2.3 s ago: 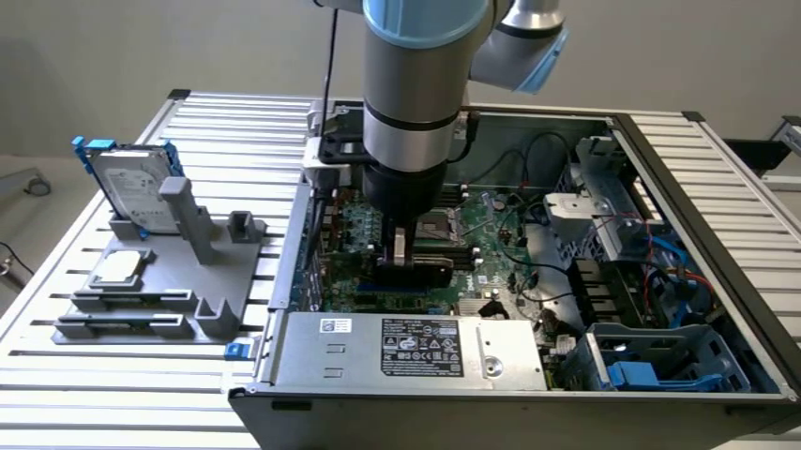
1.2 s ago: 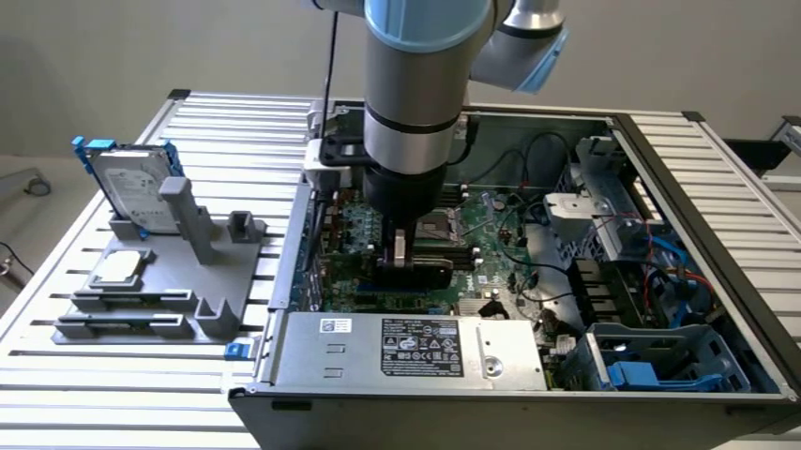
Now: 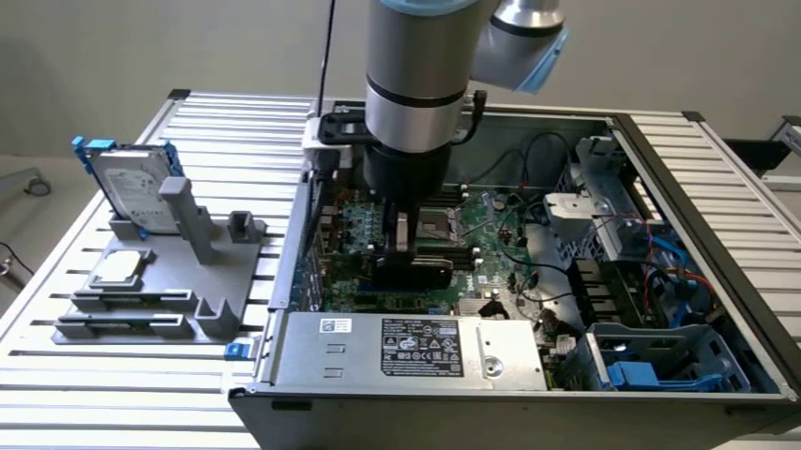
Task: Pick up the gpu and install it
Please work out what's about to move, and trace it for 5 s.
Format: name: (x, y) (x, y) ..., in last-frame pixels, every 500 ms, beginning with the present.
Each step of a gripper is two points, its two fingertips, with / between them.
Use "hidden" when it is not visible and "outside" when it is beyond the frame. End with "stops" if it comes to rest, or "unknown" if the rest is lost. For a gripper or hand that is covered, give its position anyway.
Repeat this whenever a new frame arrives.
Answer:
gripper: (394, 243)/(394, 264) (396, 238)/(396, 251) (396, 242)/(396, 243) (396, 243)/(396, 243) (396, 243)/(396, 243) (396, 243)/(396, 244) (390, 243)/(390, 244) (387, 247)/(387, 247) stops

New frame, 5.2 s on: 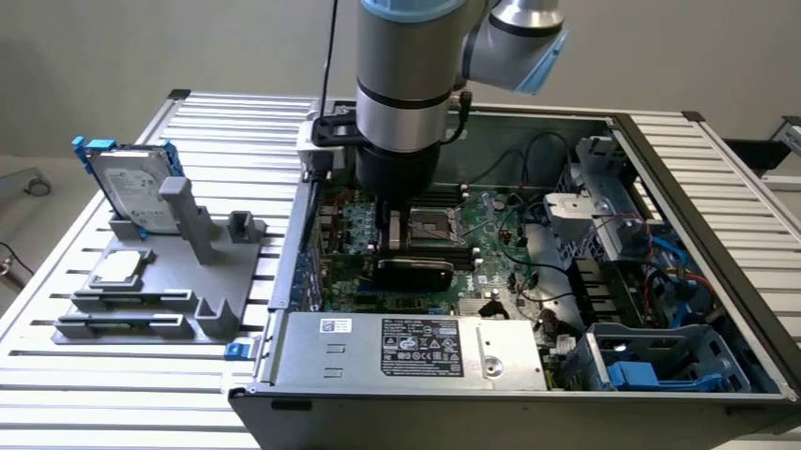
gripper: (387, 252)/(387, 252) (386, 253)/(386, 253) (387, 247)/(387, 248) (386, 245)/(386, 245) (381, 245)/(381, 245) (371, 245)/(371, 245) (362, 246)/(362, 246) (355, 248)/(355, 248) (348, 248)/(348, 249) (343, 248)/(343, 249) (340, 247)/(340, 247)

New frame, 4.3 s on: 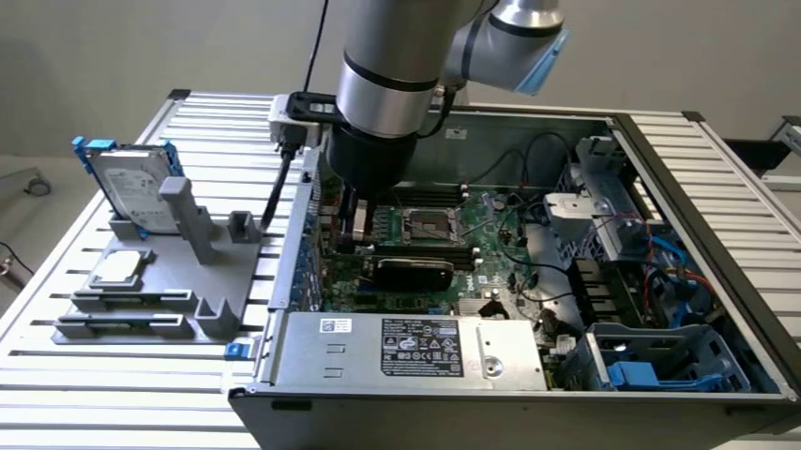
gripper: (345, 248)/(345, 249) (341, 247)/(341, 248) (338, 247)/(338, 247) (335, 246)/(335, 247) (333, 245)/(333, 245) (329, 244)/(329, 244) (327, 242)/(327, 243) stops

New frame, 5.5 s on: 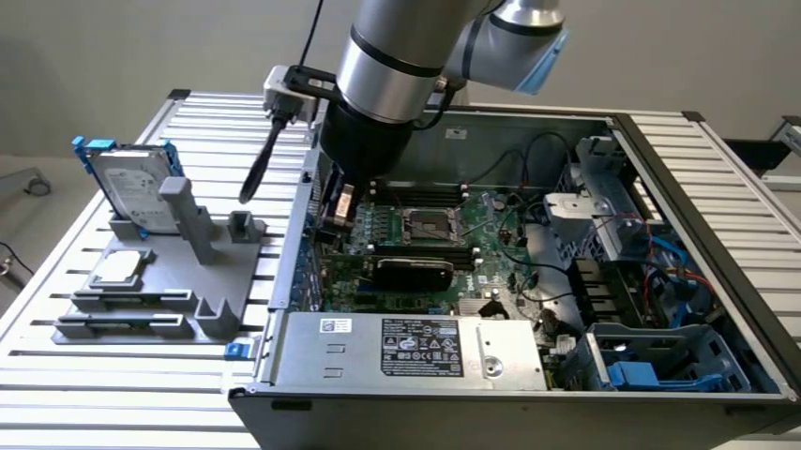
gripper: (325, 238)/(325, 238) (325, 239)/(325, 239) (325, 241)/(325, 241) (325, 242)/(325, 242) (325, 241)/(325, 242) (325, 241)/(325, 241) (327, 241)/(327, 241) (331, 238)/(331, 238) (339, 238)/(339, 239) (351, 239)/(350, 240) (361, 241)/(361, 241)

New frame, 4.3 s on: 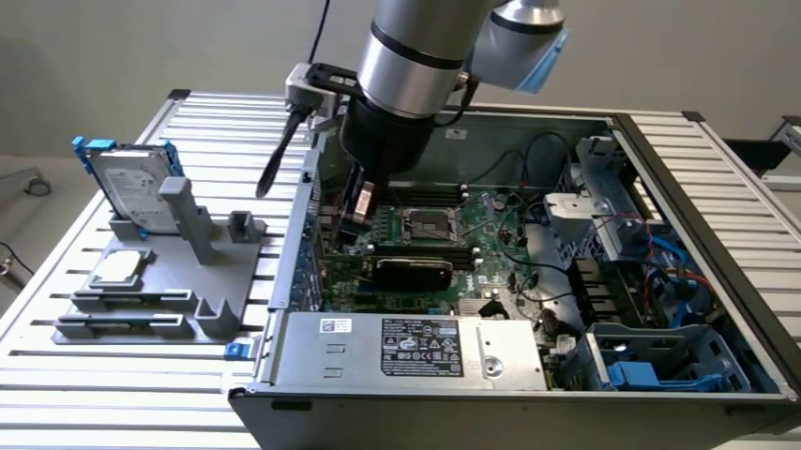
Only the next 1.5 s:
gripper: (346, 239)/(346, 239) (357, 240)/(357, 241) (368, 241)/(368, 242) (380, 242)/(380, 243)

